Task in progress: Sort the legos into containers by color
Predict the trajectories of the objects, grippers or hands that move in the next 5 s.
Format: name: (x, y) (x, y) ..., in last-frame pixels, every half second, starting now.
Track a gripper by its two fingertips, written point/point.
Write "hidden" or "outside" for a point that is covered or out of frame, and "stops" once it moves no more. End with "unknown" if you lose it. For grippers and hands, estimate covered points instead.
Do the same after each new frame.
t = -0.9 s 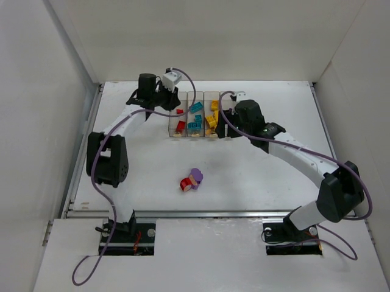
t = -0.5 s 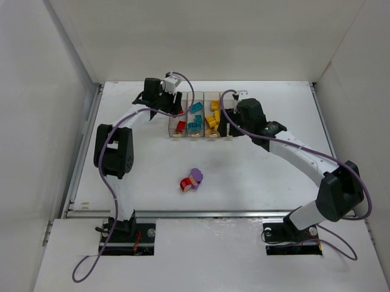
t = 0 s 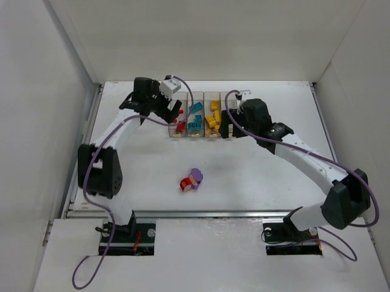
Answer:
purple round lego: (196, 175) (196, 175) (198, 177) (199, 177) (199, 158) (205, 138) (207, 128) (211, 124) (224, 109) (230, 120) (230, 126)
purple lego with orange face: (194, 182) (194, 182) (194, 181) (194, 182) hidden hidden hidden hidden (195, 137) stops
robot's left gripper: (164, 101)/(179, 115) (187, 160)/(184, 183) (185, 174)/(187, 196) (185, 177)/(189, 187) (187, 172)/(189, 178) (193, 145)/(196, 152) (198, 134)/(201, 142) (193, 132)/(196, 139) (186, 137)/(190, 143) stops
robot's right gripper: (220, 129)/(238, 126) (224, 134)/(243, 131) (224, 138)/(243, 137) (224, 137)/(243, 137) (220, 143)/(238, 142) (213, 133)/(221, 127) (207, 133)/(213, 128) (208, 129)/(211, 128) (223, 114)/(229, 115) (226, 113)/(240, 114) (219, 109)/(234, 108)

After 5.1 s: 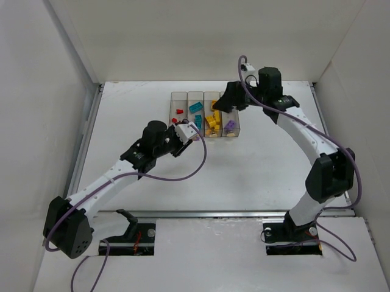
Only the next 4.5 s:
red rounded lego: hidden (196, 133) (198, 132) hidden hidden hidden hidden (179, 109) stops
purple lego with orange face: (195, 136) (202, 131) (204, 130) (226, 106) (227, 105) stops
tiny red lego: (174, 120) (174, 120) (174, 120) hidden (174, 120) (174, 122) (174, 130) stops
robot's left gripper: (185, 136)/(190, 142) (192, 130)/(196, 136) (192, 131)/(196, 137) (177, 126)/(182, 130) (168, 114)/(174, 117) (173, 106)/(179, 108) (169, 102)/(186, 108) (55, 74)/(85, 63) (66, 129)/(91, 115) (69, 129)/(94, 115)
robot's right gripper: (212, 107)/(224, 104) (193, 127)/(198, 124) (197, 126)/(199, 126) (230, 102)/(236, 102) (227, 105)/(242, 105) (230, 93)/(248, 93) (236, 87)/(254, 88) (309, 67)/(334, 76) (335, 72)/(359, 88) (344, 84)/(368, 103)

